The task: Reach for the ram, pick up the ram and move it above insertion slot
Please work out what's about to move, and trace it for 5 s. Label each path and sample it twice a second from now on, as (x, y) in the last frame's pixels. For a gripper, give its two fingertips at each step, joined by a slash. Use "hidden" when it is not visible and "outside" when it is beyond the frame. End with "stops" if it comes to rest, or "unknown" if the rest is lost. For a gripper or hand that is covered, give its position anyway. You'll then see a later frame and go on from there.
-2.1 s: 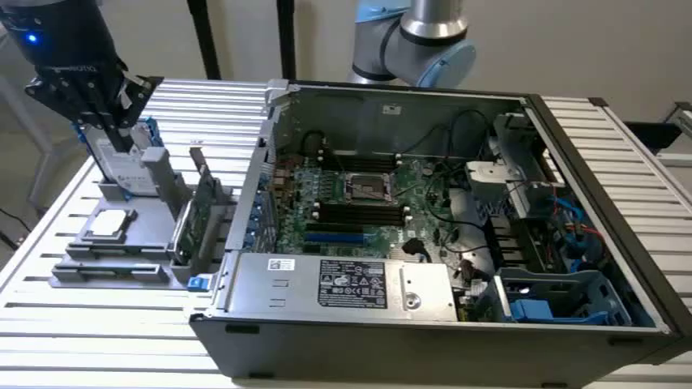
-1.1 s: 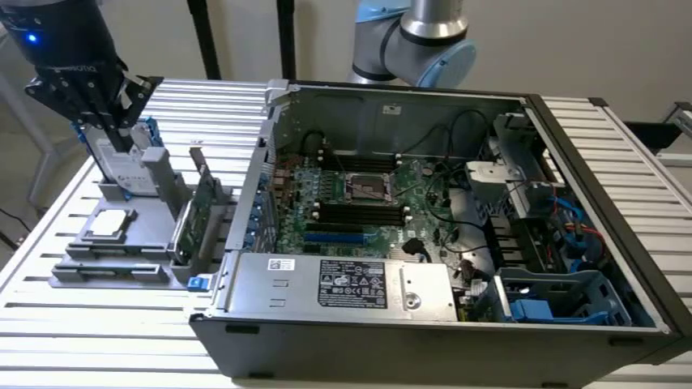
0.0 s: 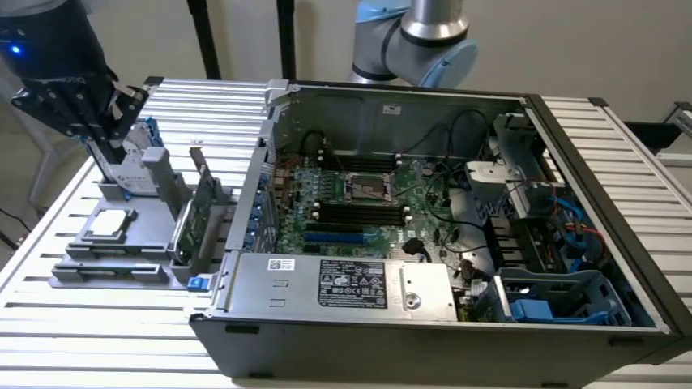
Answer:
gripper: (121, 156)/(120, 156) (110, 170)/(109, 170) (95, 180)/(94, 180) (77, 185)/(77, 185) (74, 186)/(73, 186) stops

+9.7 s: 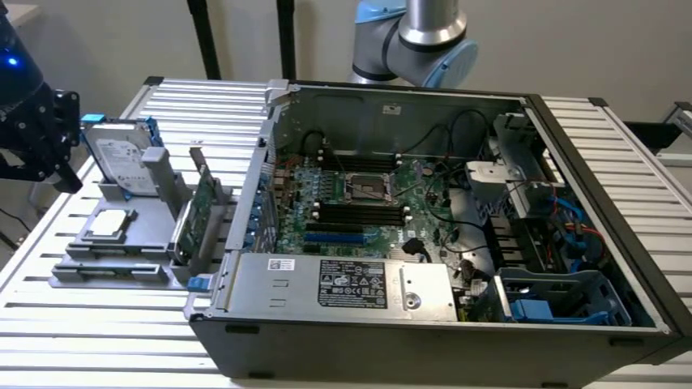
gripper: (72, 189)/(72, 190) (74, 190)/(73, 190) (74, 190)/(74, 190) (75, 191)/(75, 191) (75, 191)/(74, 192) (78, 186)/(71, 199) (81, 187)/(72, 205) (84, 193)/(75, 211) (88, 199)/(79, 216) (90, 206)/(81, 223) (93, 211)/(84, 229)

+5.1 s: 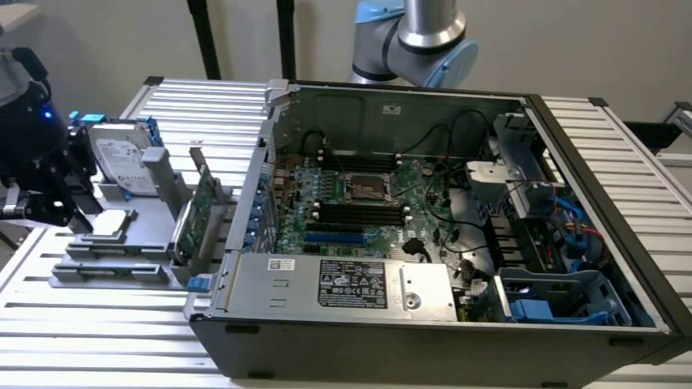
gripper: (93, 213)/(85, 230) (95, 220)/(86, 238) (97, 228)/(88, 245) (98, 234)/(90, 252) (101, 240)/(92, 258) (103, 245)/(95, 263) (105, 249)/(97, 267) (108, 253)/(100, 271) (109, 257)/(102, 274) (110, 260)/(103, 278) (112, 264)/(105, 281)

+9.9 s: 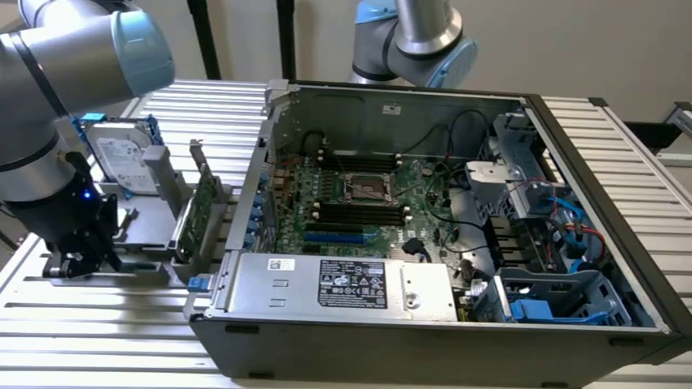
green RAM stick: (106, 266) (104, 258) (101, 250) (99, 242) (104, 230) (111, 218) (118, 206) (125, 194) (135, 185) (148, 179) (162, 174)
gripper: (113, 269)/(111, 272) (108, 263)/(107, 266) (103, 254)/(102, 257) (102, 244)/(101, 247) (106, 234)/(104, 236) (113, 223)/(112, 225) (122, 210)/(121, 213) (131, 197)/(130, 199) (138, 182)/(137, 185) (148, 171)/(146, 173) (163, 168)/(162, 170)

